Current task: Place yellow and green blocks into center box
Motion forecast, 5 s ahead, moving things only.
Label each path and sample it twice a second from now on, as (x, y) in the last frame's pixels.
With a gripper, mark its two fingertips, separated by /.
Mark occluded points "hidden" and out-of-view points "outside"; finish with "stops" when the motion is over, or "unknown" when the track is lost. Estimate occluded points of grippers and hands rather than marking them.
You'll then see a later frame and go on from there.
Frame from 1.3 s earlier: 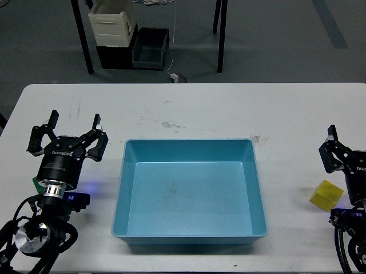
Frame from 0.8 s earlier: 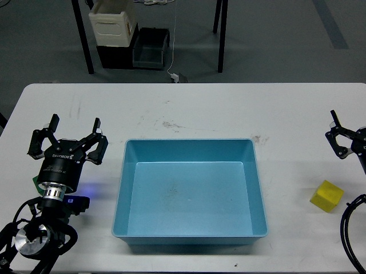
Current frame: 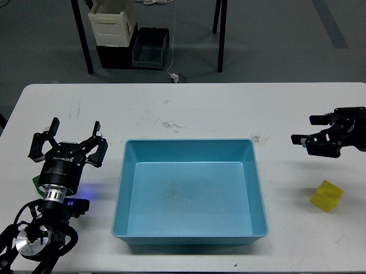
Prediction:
yellow block: (327, 196) (327, 196) (327, 196) (327, 196) (290, 184) (239, 167) (205, 170) (199, 186) (194, 200) stops
left gripper: (56, 119)/(97, 122) (58, 120)/(98, 123) (60, 122)/(100, 125) (62, 124)/(102, 126) (53, 119)/(94, 122) (40, 111)/(82, 116) (23, 101)/(63, 109) (22, 83)/(43, 78) (20, 75)/(29, 63) (24, 131)/(48, 148) (37, 164)/(58, 187)
right gripper: (292, 139)/(311, 120) (303, 171)/(317, 148) (311, 189)/(324, 165) (319, 208)/(330, 183) (281, 196)/(291, 172) (232, 179)/(239, 154) (196, 175)/(203, 151) (177, 148)/(190, 125) (173, 114)/(190, 99) outside outside

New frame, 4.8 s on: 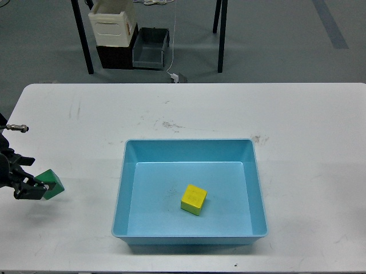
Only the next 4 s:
green block: (49, 184) (48, 183) (48, 183) (57, 155) (108, 166) (158, 176) (165, 188) stops
left gripper: (34, 160)/(55, 184) (42, 165)/(60, 185) (49, 166)/(64, 182) (63, 140)/(76, 154) (118, 152)/(127, 170) (172, 164)/(177, 185) (197, 140)/(211, 164) (164, 115)/(190, 125) (70, 108)/(110, 115)
right gripper: outside outside outside outside outside outside (352, 118)/(365, 120) (334, 121)/(365, 120) (323, 135)/(365, 133)

